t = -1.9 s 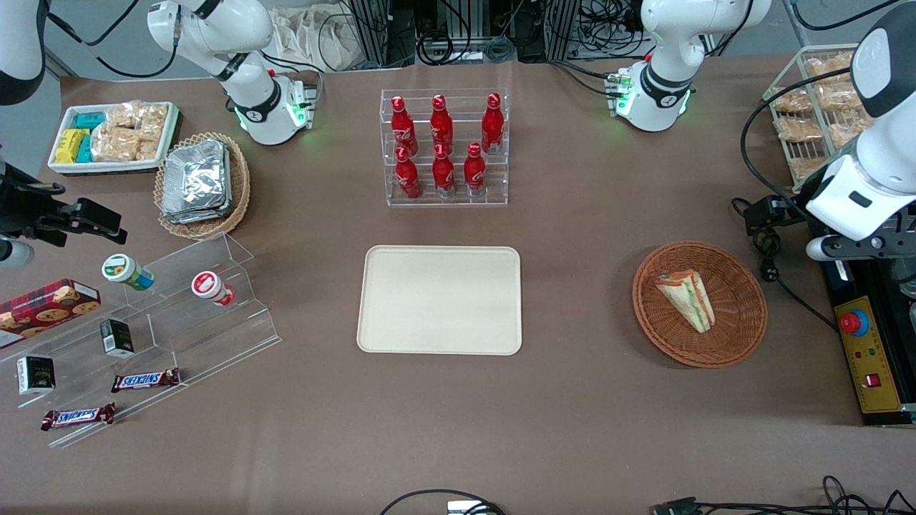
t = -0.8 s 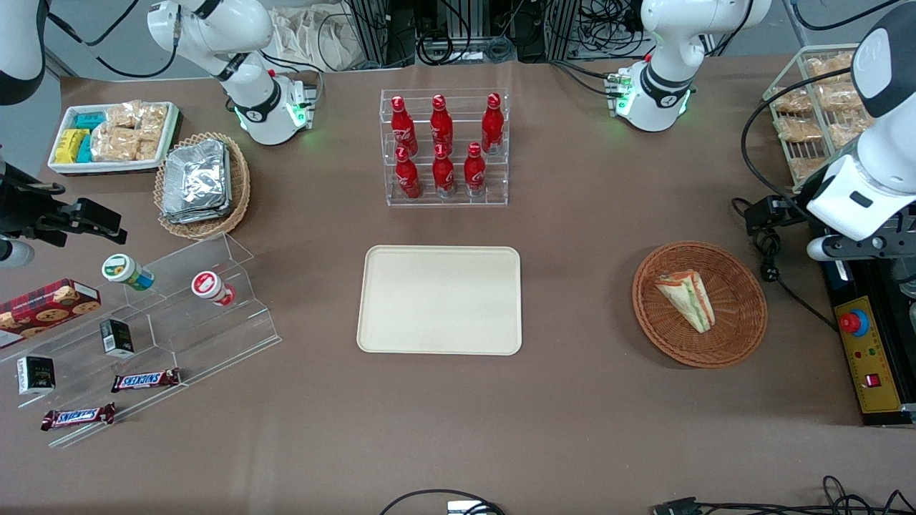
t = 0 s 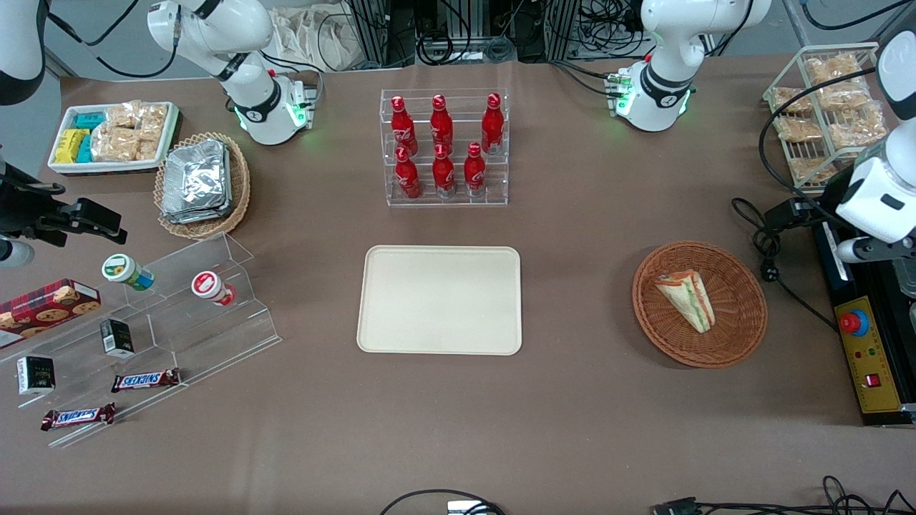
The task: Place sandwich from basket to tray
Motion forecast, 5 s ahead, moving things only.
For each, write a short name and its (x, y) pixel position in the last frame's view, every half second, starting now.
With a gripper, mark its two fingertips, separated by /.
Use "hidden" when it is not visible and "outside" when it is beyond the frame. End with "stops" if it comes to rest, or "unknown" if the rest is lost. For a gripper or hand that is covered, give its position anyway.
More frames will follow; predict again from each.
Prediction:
wrapped triangular sandwich: (688, 299) (688, 299) (688, 299) (688, 299) (688, 299) (688, 299) (688, 299) (693, 298) (677, 291) (623, 283) (560, 283)
gripper: (769, 231)/(825, 224) (756, 243)/(805, 226) (730, 268)/(772, 247) (716, 294)/(753, 272) (694, 305)/(726, 283) (682, 309)/(711, 287) (677, 302)/(702, 283) (683, 299)/(694, 291) (680, 289)/(688, 285) (618, 279)/(628, 278) (549, 279)/(559, 280)

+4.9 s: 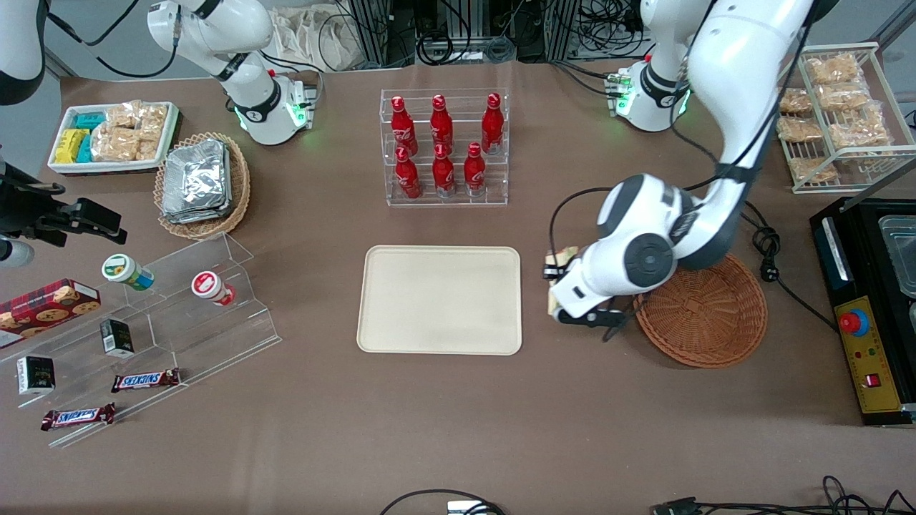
wrapped triangular sandwich: (564, 282) (537, 288) (517, 289) hidden hidden hidden (495, 298) stops
gripper: (557, 277)/(566, 277) (525, 288)/(534, 289) (508, 286)/(517, 287) (497, 287)/(506, 288) (493, 290)/(508, 291) (483, 302)/(521, 302) (536, 320)/(579, 315) (661, 302)/(712, 295) (762, 245)/(819, 238) (759, 230)/(815, 221) (751, 220)/(806, 211)

